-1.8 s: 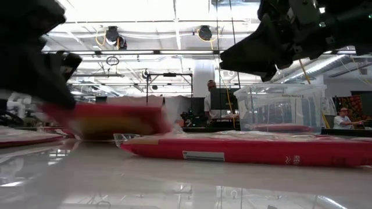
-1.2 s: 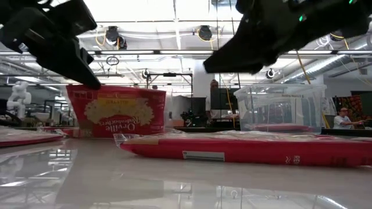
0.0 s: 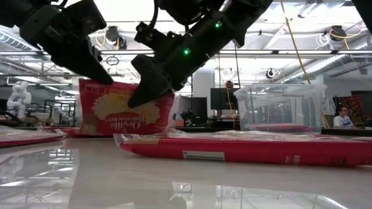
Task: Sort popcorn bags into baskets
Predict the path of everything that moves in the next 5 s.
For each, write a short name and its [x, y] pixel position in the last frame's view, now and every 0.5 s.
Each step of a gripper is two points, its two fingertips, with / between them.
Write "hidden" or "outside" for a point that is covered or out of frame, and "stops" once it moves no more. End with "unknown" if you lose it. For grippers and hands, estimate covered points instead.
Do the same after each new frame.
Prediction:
red popcorn bag: [125, 109] [144, 73] [164, 37] [185, 15] [174, 0] [162, 4] [150, 8] [138, 12] [134, 52] [133, 86] [139, 92]
robot's left gripper: [112, 81]/[112, 81] [123, 31]/[121, 26] [113, 47]/[115, 43] [113, 36]/[108, 24] [129, 10]/outside [141, 0]/outside [141, 9]/[140, 7] [117, 30]/[116, 29] [98, 59]/[97, 59] [95, 94]/[94, 94] [101, 98]/[100, 98]
robot's right gripper: [135, 105]/[139, 104] [150, 88]/[150, 88] [173, 32]/[174, 33] [193, 0]/[193, 1] outside outside outside outside/[193, 7] outside [161, 15]/[166, 22] [155, 64]/[161, 67]

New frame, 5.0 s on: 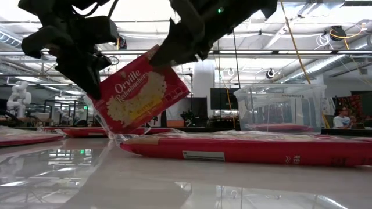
red popcorn bag: [139, 92] [149, 88] [178, 78] [220, 42] [249, 50] [267, 73] [267, 95] [272, 106] [277, 117] [280, 124] [280, 124]
robot's left gripper: [101, 98]/[100, 98] [117, 91]/[115, 91] [125, 82]/[125, 86] [152, 53]/[154, 51] [175, 40]/[175, 37] [179, 50]/[180, 48] [179, 51]/[180, 48] [180, 50]/[180, 46] [180, 50]/[179, 46] [168, 80]/[169, 79] [124, 113]/[126, 116]
robot's right gripper: [155, 64]/[161, 67] [163, 78]/[163, 78] [190, 63]/[190, 63] [229, 31]/[229, 32] [254, 42]/[254, 42] [269, 64]/[269, 64] [268, 84]/[269, 84] [269, 87]/[272, 89] [275, 89]/[280, 90] [260, 57]/[264, 59] [244, 43]/[247, 48]

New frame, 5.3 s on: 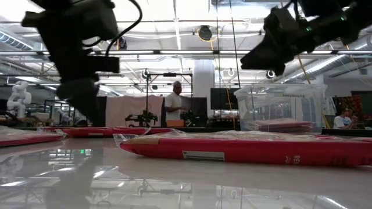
red popcorn bag: [20, 137] [20, 137] [20, 137] [20, 137] [36, 136] [65, 134] [99, 114] [115, 105] [122, 106] [140, 105] [186, 79]
robot's left gripper: [99, 119]/[98, 124] [25, 120]/[21, 125] outside outside outside [22, 131]/[21, 131] [84, 94]/[84, 94] [105, 79]/[105, 79] [108, 79]/[108, 79] [107, 70]/[107, 71] [106, 69]/[107, 70]
robot's right gripper: [241, 61]/[242, 66] [243, 75]/[242, 81] [248, 77]/[245, 83] [248, 74]/[245, 81] [242, 68]/[241, 75] [217, 52]/[219, 60] [171, 76]/[176, 85] [141, 93]/[152, 100] [135, 108]/[139, 110] [156, 103]/[156, 103] [200, 77]/[200, 77]

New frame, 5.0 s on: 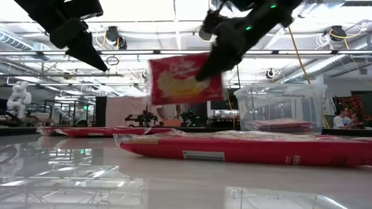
red popcorn bag: [186, 79] [219, 51] [242, 45] [262, 55] [276, 76] [276, 86] [276, 96] [277, 106] [281, 117] stops
robot's left gripper: [106, 69]/[107, 70] [122, 69]/[124, 69] [127, 74]/[129, 74] [129, 72]/[132, 73] [129, 72]/[132, 73] [129, 72]/[132, 73] [129, 72]/[132, 73] [129, 72]/[132, 73] [129, 73]/[132, 73] [117, 88]/[119, 90] [97, 110]/[95, 112]
robot's right gripper: [200, 77]/[200, 77] [231, 50]/[231, 51] [255, 44]/[255, 45] [269, 47]/[269, 47] [277, 73]/[277, 73] [280, 83]/[280, 83] [281, 91]/[281, 92] [284, 93]/[285, 94] [267, 80]/[269, 81] [243, 60]/[244, 64] [245, 77]/[243, 81]

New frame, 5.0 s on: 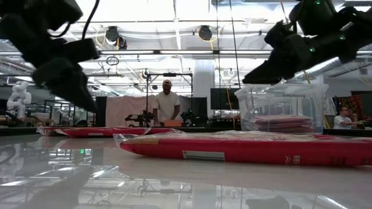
red popcorn bag: [103, 132] [103, 132] [109, 131] [132, 119] [161, 98] [176, 89] [180, 87] [184, 86] [191, 64] [200, 38] [197, 11]
robot's left gripper: [97, 110]/[95, 112] [82, 126]/[77, 134] [85, 135]/[83, 139] [108, 111]/[106, 113] [140, 72]/[138, 75] [148, 63]/[146, 66] [153, 67]/[151, 69] [158, 61]/[154, 67] [159, 48]/[157, 64] [163, 55]/[165, 55] [169, 19]/[169, 11]
robot's right gripper: [245, 77]/[243, 81] [242, 87]/[241, 92] [221, 92]/[220, 98] [187, 83]/[191, 91] [177, 60]/[180, 68] [179, 49]/[179, 59] [170, 62]/[167, 76] [172, 61]/[171, 63] [202, 46]/[202, 46] [212, 13]/[211, 13] outside

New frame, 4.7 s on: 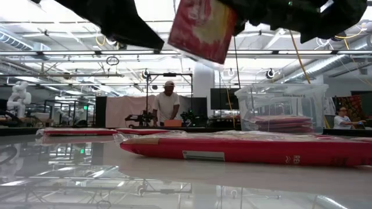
red popcorn bag: [203, 26] [194, 5] [190, 8] [178, 37] [165, 69] [152, 102] [152, 108] [155, 109] [172, 96] [204, 65] [242, 53]
robot's left gripper: [162, 46]/[163, 43] [166, 8]/outside [156, 2]/[156, 0] [149, 31]/[149, 30] [120, 64]/[120, 64] [123, 86]/[123, 86] [126, 89]/[126, 89] [126, 89]/[126, 89] [132, 81]/[132, 82] [134, 77]/[137, 77] [137, 73]/[141, 72]
robot's right gripper: outside outside outside [200, 31]/[202, 37] [216, 56]/[219, 60] [191, 60]/[193, 64] [175, 91]/[177, 92] [175, 102]/[175, 102] [187, 93]/[187, 93] [220, 50]/[220, 50] [256, 41]/[256, 41]

